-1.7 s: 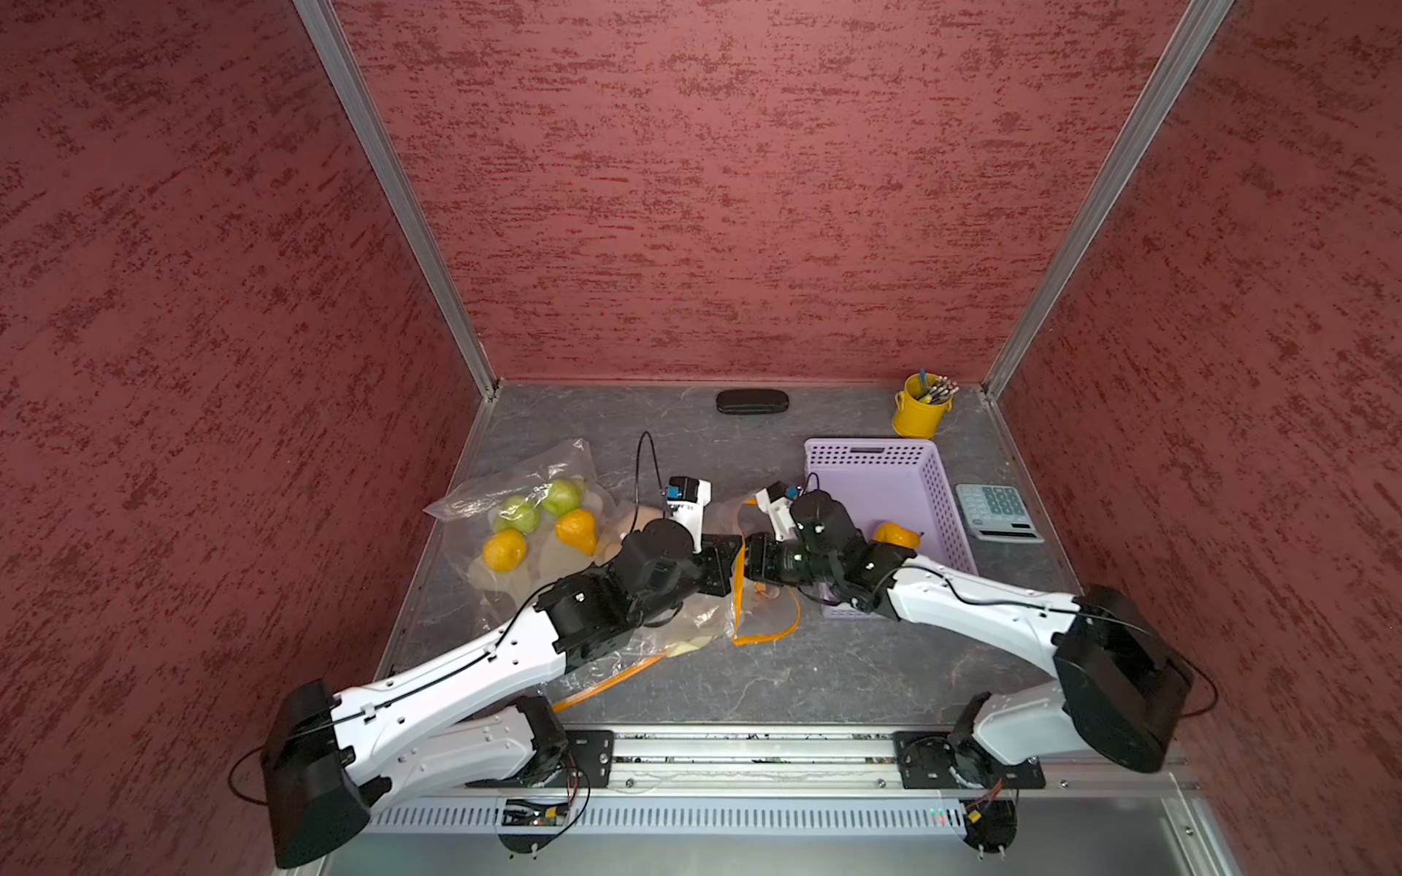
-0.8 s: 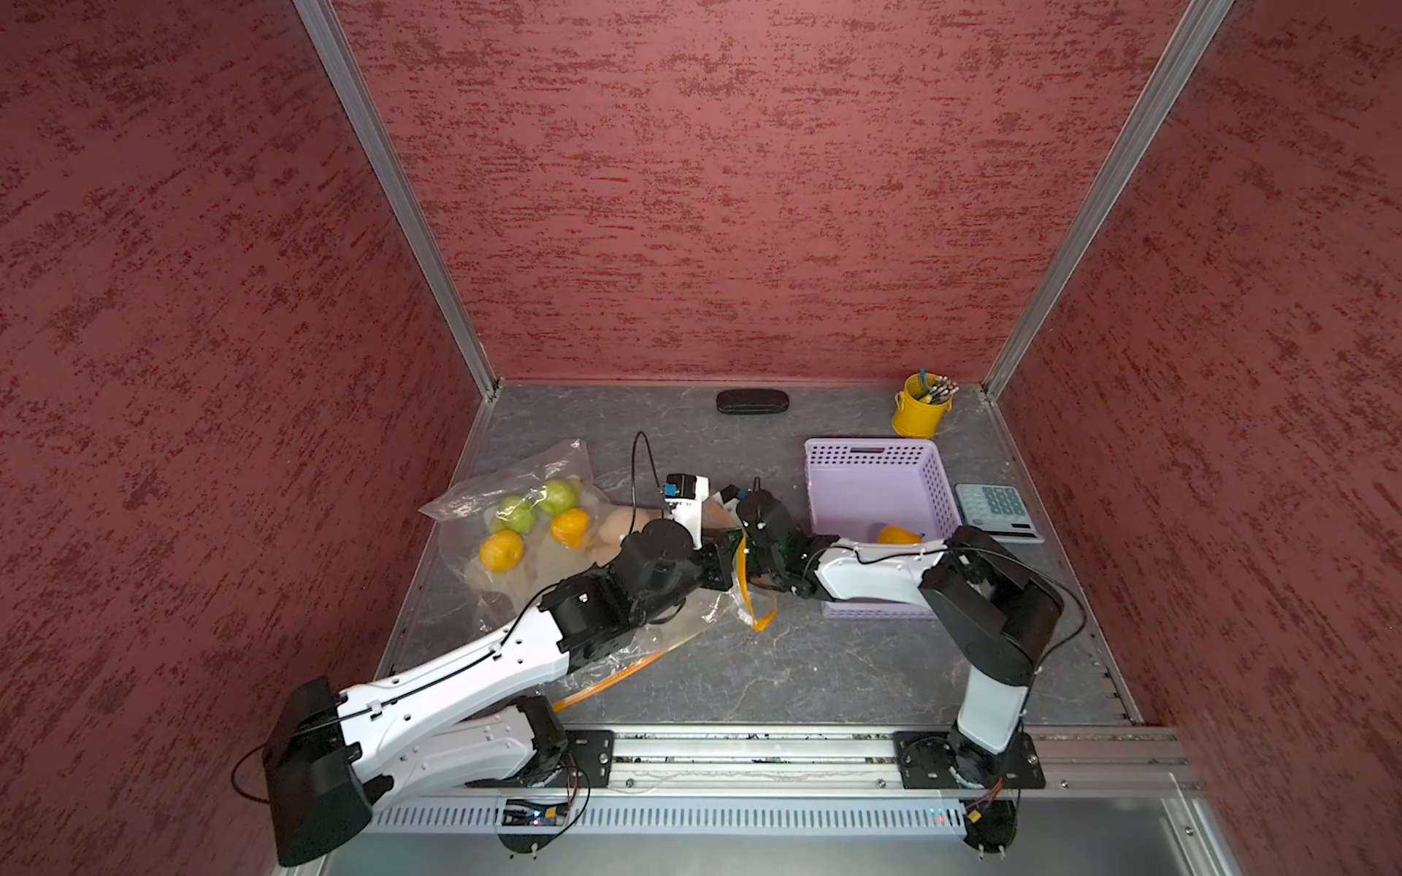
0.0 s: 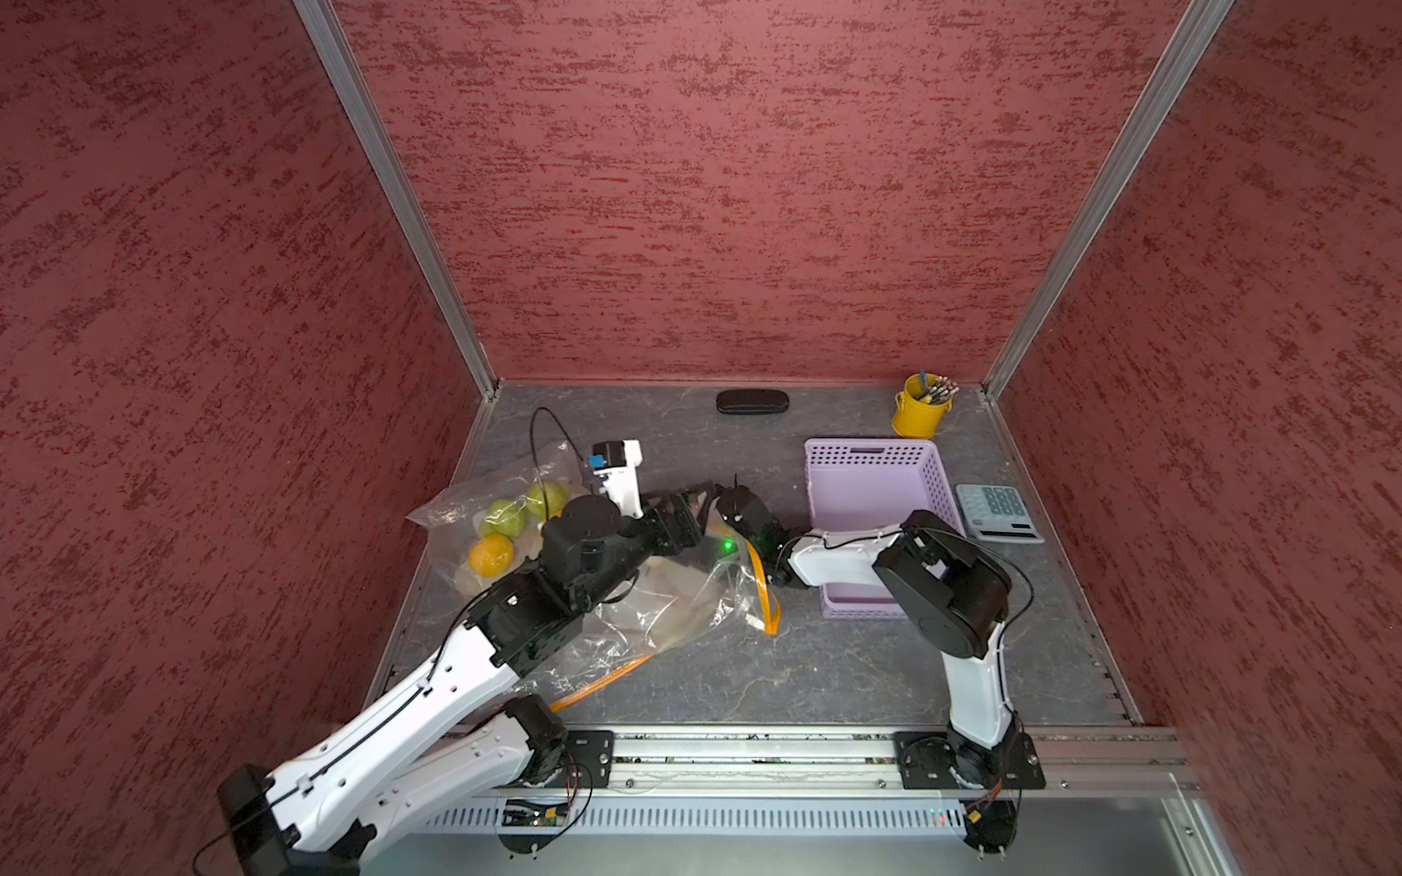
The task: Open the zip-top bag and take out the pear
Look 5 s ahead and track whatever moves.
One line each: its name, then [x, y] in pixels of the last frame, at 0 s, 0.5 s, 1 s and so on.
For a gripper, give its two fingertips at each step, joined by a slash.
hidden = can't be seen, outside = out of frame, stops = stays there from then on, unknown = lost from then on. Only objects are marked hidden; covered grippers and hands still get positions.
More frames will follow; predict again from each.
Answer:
clear zip-top bag with orange seal: [677, 578] [676, 576] [675, 574] [676, 574] [681, 577] [694, 584] [711, 592] [720, 596] [723, 597] [715, 605] [711, 609]
pale yellow pear: [670, 574] [672, 570] [675, 566] [678, 565] [685, 567] [701, 574] [721, 583] [718, 585] [700, 588] [695, 602] [700, 608]
pale yellow pear: hidden hidden [609, 580] [610, 578] [612, 580] [615, 584] [623, 591] [628, 598] [626, 600] [623, 610] [619, 613]
robot's left gripper: [671, 491]/[712, 486] [611, 509]/[628, 502] [646, 528]/[646, 528] [658, 530]/[659, 530] [659, 532]/[660, 532] [658, 535]/[658, 534] [655, 527]/[655, 527] [667, 529]/[684, 524] [678, 560]/[680, 560] [677, 580]/[678, 579] [681, 582]/[682, 582]
robot's right gripper: [659, 551]/[687, 562] [659, 548]/[686, 559] [655, 540]/[682, 552] [658, 543]/[685, 555] [668, 545]/[687, 553] [683, 553]/[702, 560] [707, 556]/[728, 561] [711, 572]/[740, 574] [707, 578]/[736, 579] [689, 590]/[715, 591] [680, 596]/[708, 598]

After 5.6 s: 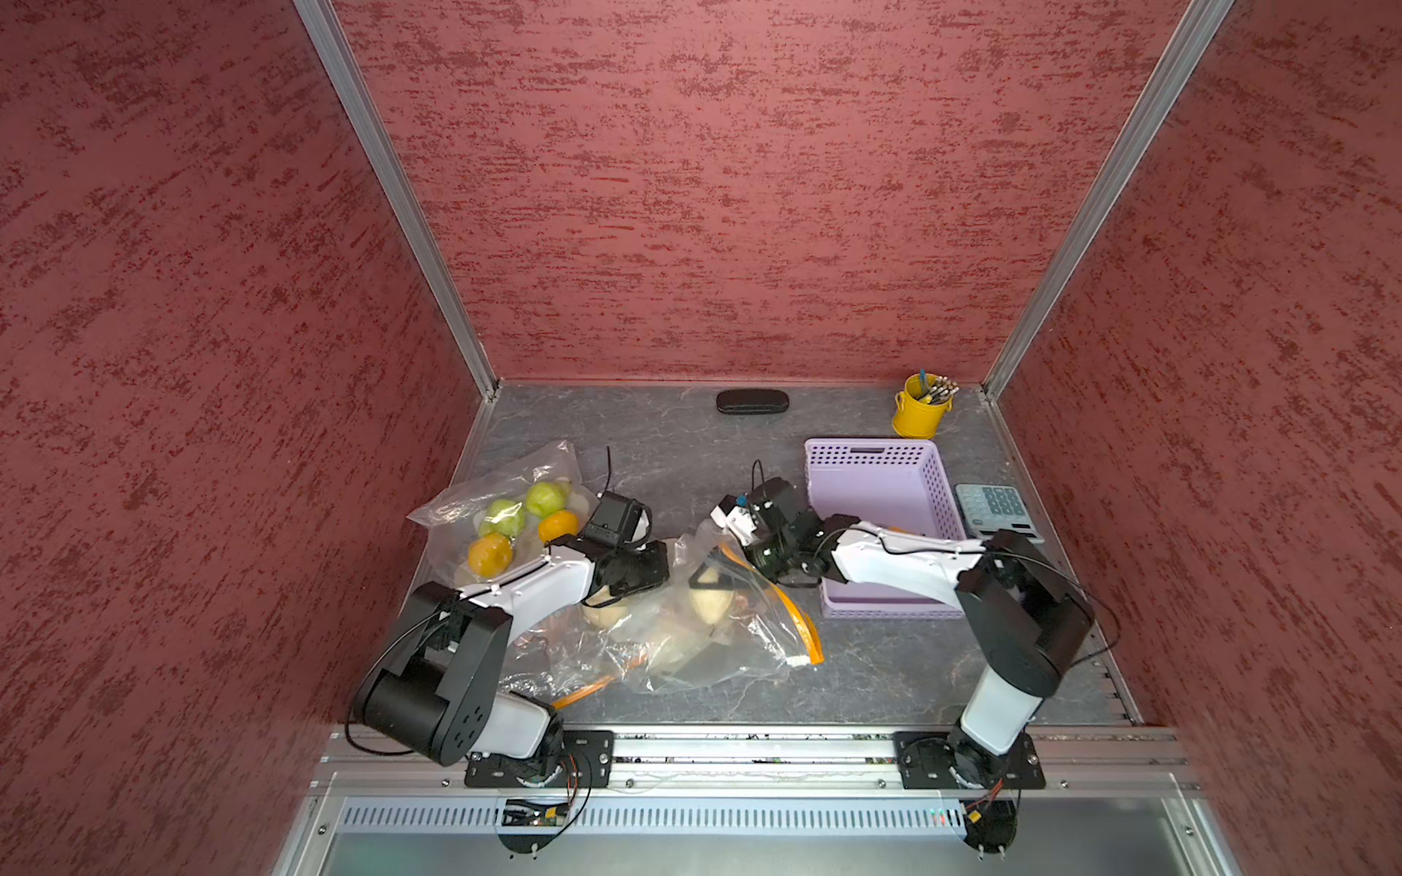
clear zip-top bag with orange seal: [701, 609] [704, 603] [705, 604] [705, 605] [705, 609] [710, 607] [708, 602] [708, 600] [687, 587] [677, 576] [675, 564]
pale yellow pear: [712, 600] [779, 557] [865, 540] [867, 570] [845, 561] hidden [826, 552] hidden [828, 543] stops
robot's left gripper: [667, 575]/[668, 575] [664, 558]/[665, 558] [669, 510]/[690, 504] [738, 518]/[789, 524] [741, 546]/[781, 563] [753, 544]/[754, 545] [746, 528]/[747, 528] [756, 517]/[757, 518] [759, 502]/[759, 503] [705, 482]/[749, 487] [567, 543]/[578, 537]
robot's right gripper: [694, 582]/[715, 584] [757, 541]/[779, 542] [865, 517]/[895, 529] [866, 513]/[912, 530] [830, 517]/[875, 525] [771, 547]/[797, 555] [769, 528]/[775, 530] [720, 582]/[722, 583] [665, 584]/[674, 588] [652, 591]/[669, 598] [650, 593]/[668, 601]

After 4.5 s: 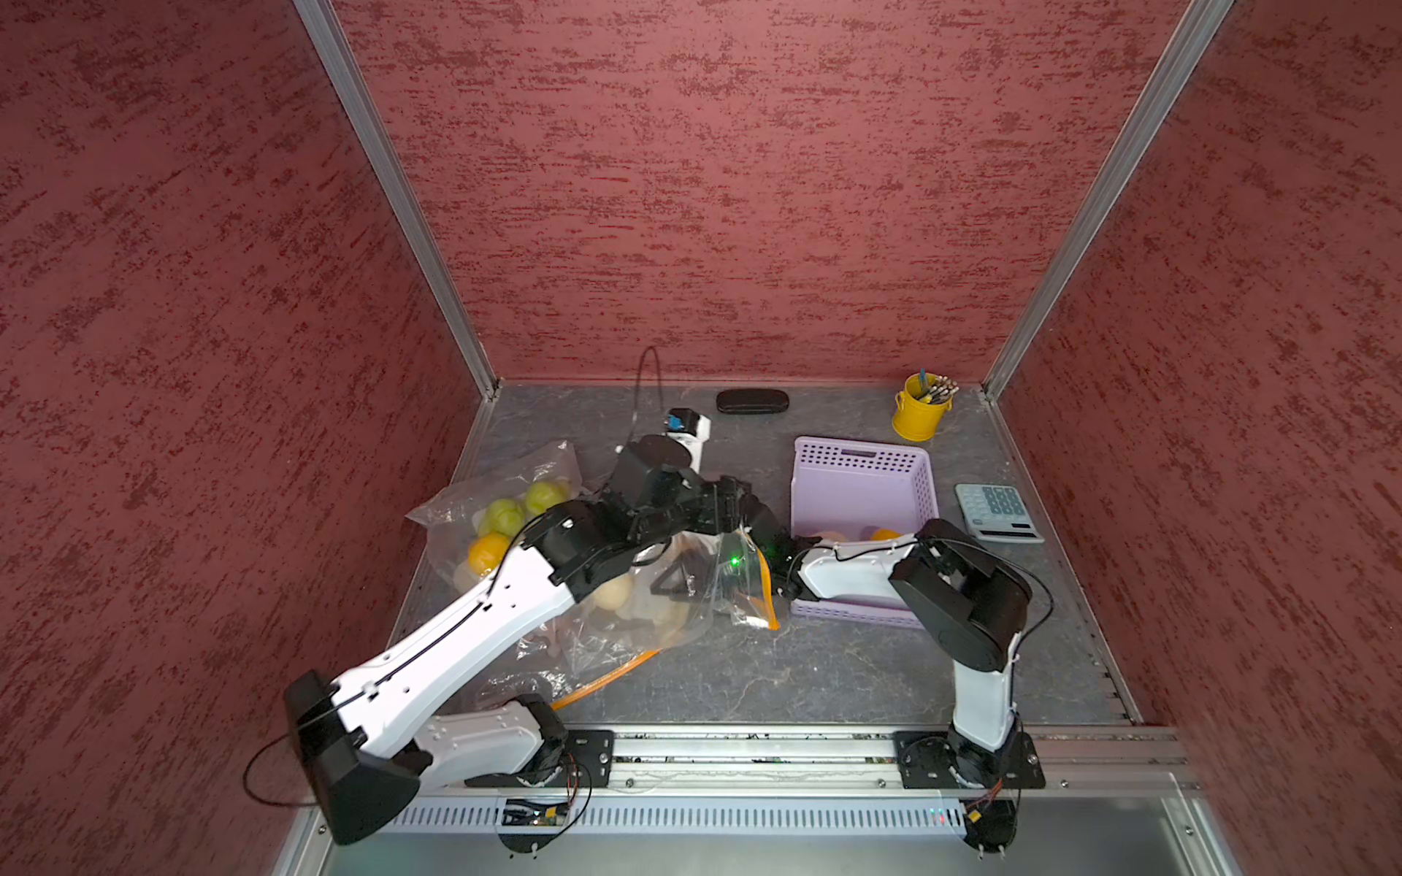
clear zip-top bag with orange seal: [677, 576] [675, 564] [679, 556] [679, 554] [679, 550] [694, 545] [711, 545] [719, 546] [735, 546] [761, 536] [768, 539]
pale yellow pear: [609, 589] [607, 587] [609, 587] [644, 593] [668, 596] [686, 591] [702, 591] [707, 590] [726, 575] [785, 528] [852, 511]
pale yellow pear: hidden [611, 543] [613, 541] [629, 541] [633, 539] [641, 531] [650, 529] [659, 531] [670, 526] [679, 518] [684, 516]
robot's left gripper: [705, 482]/[749, 487] [567, 543]/[578, 537] [574, 590]/[579, 588] [609, 578]/[621, 574] [632, 575]/[634, 574] [622, 572]/[623, 572] [617, 553]/[618, 553] [654, 614]/[655, 614] [670, 594]/[671, 593] [670, 586]/[671, 586] [665, 580]/[665, 580]
robot's right gripper: [652, 591]/[669, 598] [650, 593]/[668, 601] [642, 587]/[661, 595] [638, 581]/[661, 592] [641, 565]/[667, 579] [656, 561]/[678, 569] [678, 570]/[698, 578] [678, 572]/[698, 580] [699, 563]/[718, 572] [773, 529]/[793, 537] [834, 502]/[852, 512]

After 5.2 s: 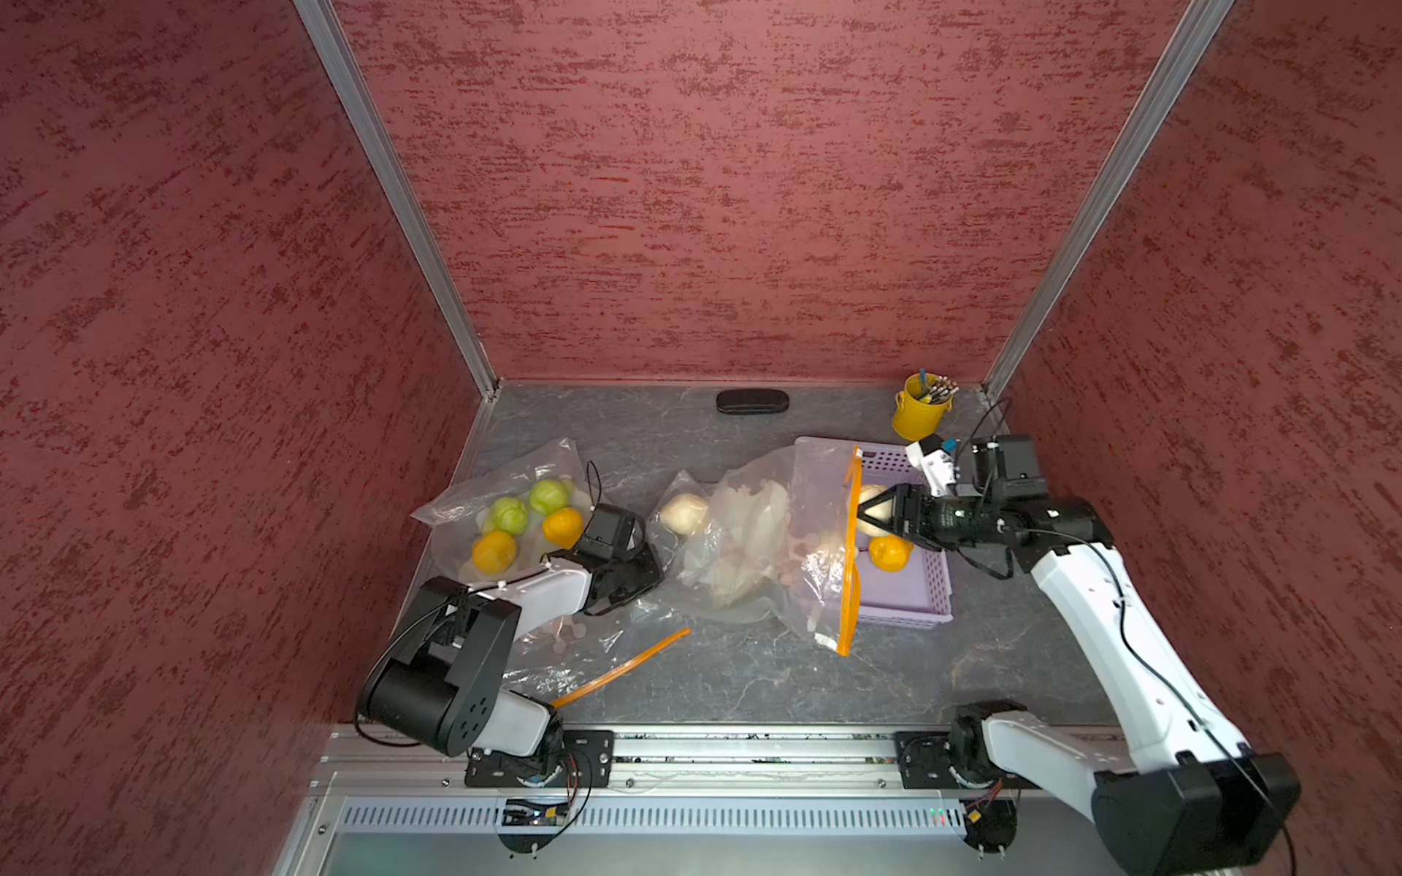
clear zip-top bag with orange seal: [767, 543] [770, 555] [769, 563] [769, 567] [769, 567] [763, 562] [757, 556] [753, 551] [749, 556] stops
pale yellow pear: [876, 508] [885, 551] [878, 579] [874, 586] [874, 587] [874, 587] [874, 587] [874, 587] hidden hidden [874, 587]
robot's left gripper: [660, 578]/[661, 578] [660, 578]/[660, 578] [651, 528]/[670, 518] [716, 510]/[746, 506] [782, 526]/[819, 534] [796, 538]/[850, 551] [790, 524]/[845, 528] [797, 504]/[846, 497] [805, 499]/[851, 487] [808, 536]/[852, 529] [824, 534]/[825, 534]
robot's right gripper: [859, 513]/[881, 523] [892, 521]/[932, 546] [868, 533]/[884, 544] [865, 545]/[886, 559] [866, 584]/[867, 585] [836, 554]/[837, 555] [810, 563]/[810, 563] [809, 559]/[809, 559] [806, 576]/[806, 575] [804, 577]/[804, 577] [804, 557]/[805, 557]

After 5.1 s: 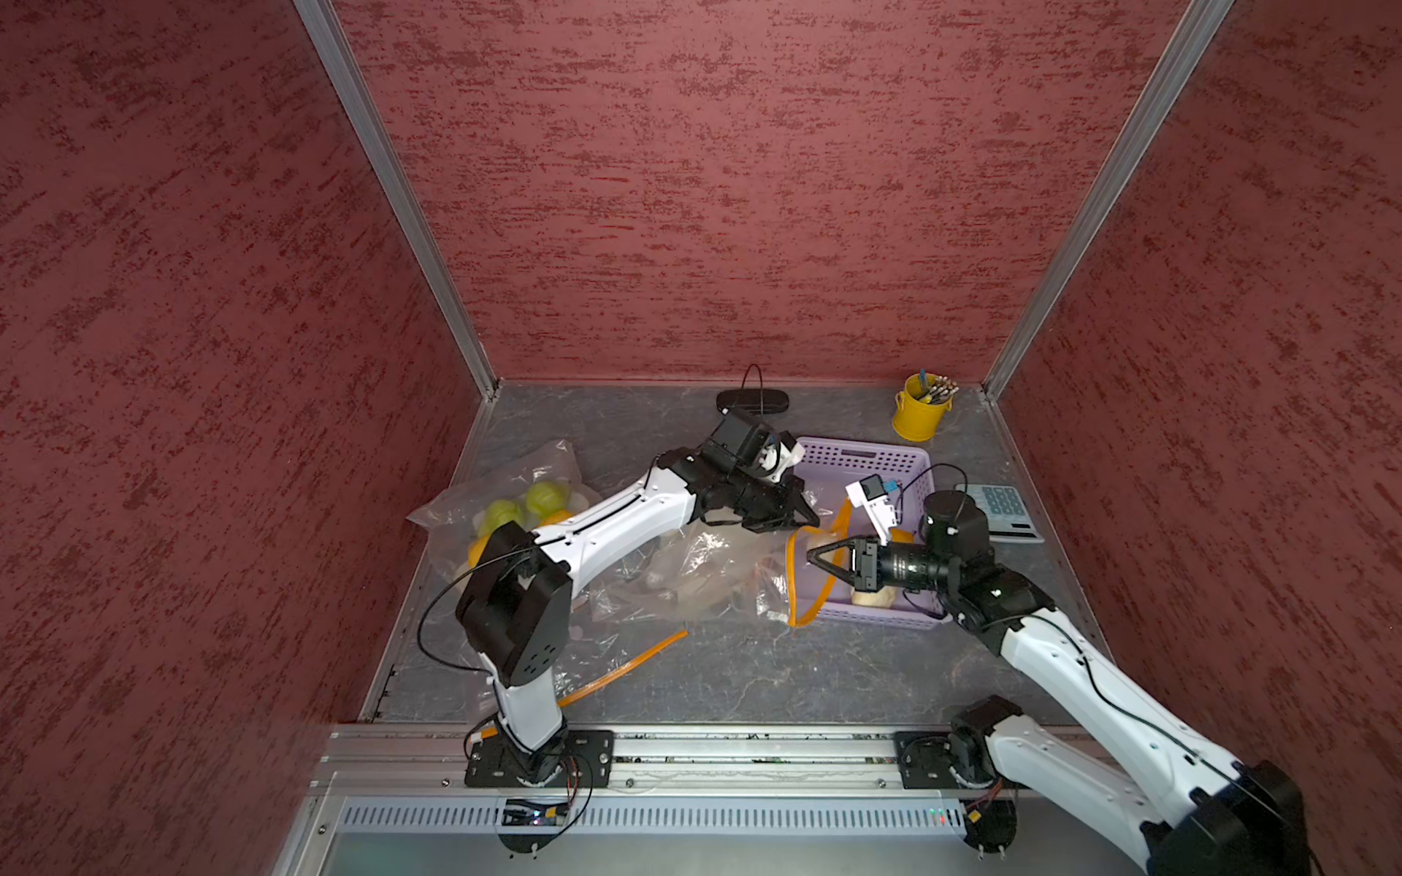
clear zip-top bag with orange seal: [738, 554] [740, 545] [732, 540] [726, 541] [720, 544] [724, 544] [724, 543] [722, 538] [715, 534] [745, 545] [760, 538]
robot's left gripper: [817, 522]/[817, 522] [811, 496]/[812, 496] [791, 479]/[792, 479] [791, 472]/[791, 472] [793, 478]/[794, 478] [785, 462]/[786, 462] [802, 484]/[803, 484] [767, 484]/[768, 484] [786, 461]/[787, 461] [822, 466]/[823, 466] [791, 493]/[812, 495]
robot's right gripper: [806, 558]/[807, 558] [800, 535]/[800, 535] [776, 560]/[776, 561] [780, 545]/[780, 546] [756, 544]/[757, 544] [741, 586]/[742, 586] [710, 563]/[711, 563] [700, 544]/[704, 545] [704, 553]/[712, 557] [696, 558]/[710, 563] [700, 526]/[733, 542]

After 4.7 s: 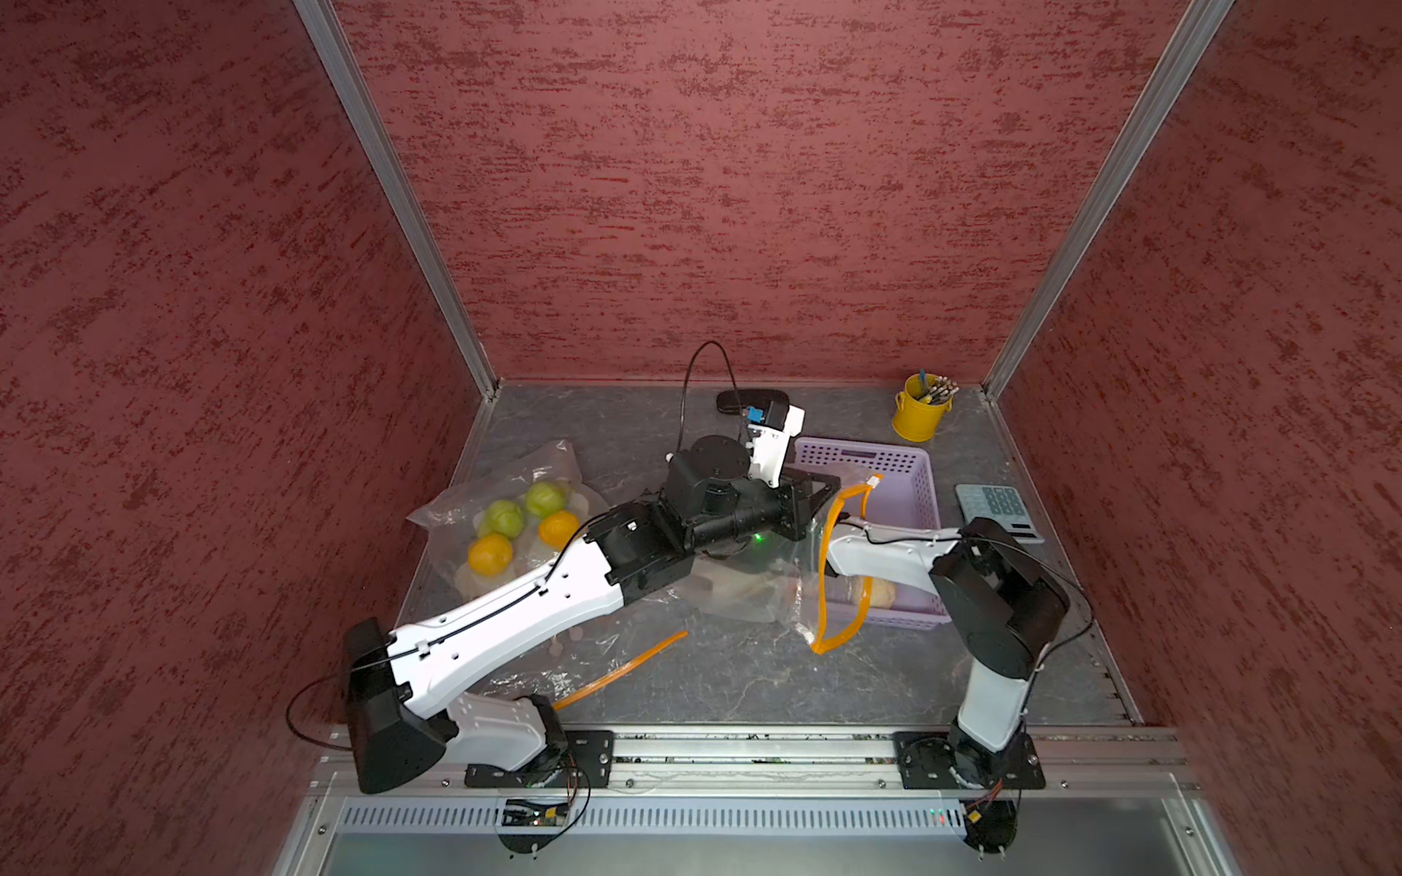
clear zip-top bag with orange seal: [767, 552] [755, 529] [754, 521] [755, 513] [753, 503] [751, 493] [749, 499] [734, 488] stops
pale yellow pear: hidden [708, 532] [708, 531] [712, 526] [720, 518] [727, 510] [821, 504] [889, 519] [856, 534] [821, 529] [819, 528]
robot's left gripper: [838, 483]/[839, 483] [702, 446]/[736, 438] [671, 473]/[689, 464] [688, 498]/[695, 495] [687, 506]/[692, 504] [682, 504]/[686, 503] [672, 498]/[674, 497] [642, 487]/[644, 486] [642, 445]/[670, 429] [633, 383]/[681, 377] [592, 481]/[648, 475]
robot's right gripper: [690, 550]/[714, 559] [696, 511]/[729, 528] [696, 511]/[730, 528] [694, 506]/[729, 520] [701, 502]/[730, 511] [714, 499]/[740, 509] [805, 492]/[828, 505] [871, 504]/[899, 523] [862, 496]/[903, 520] [885, 470]/[927, 482] [731, 570]/[765, 553]

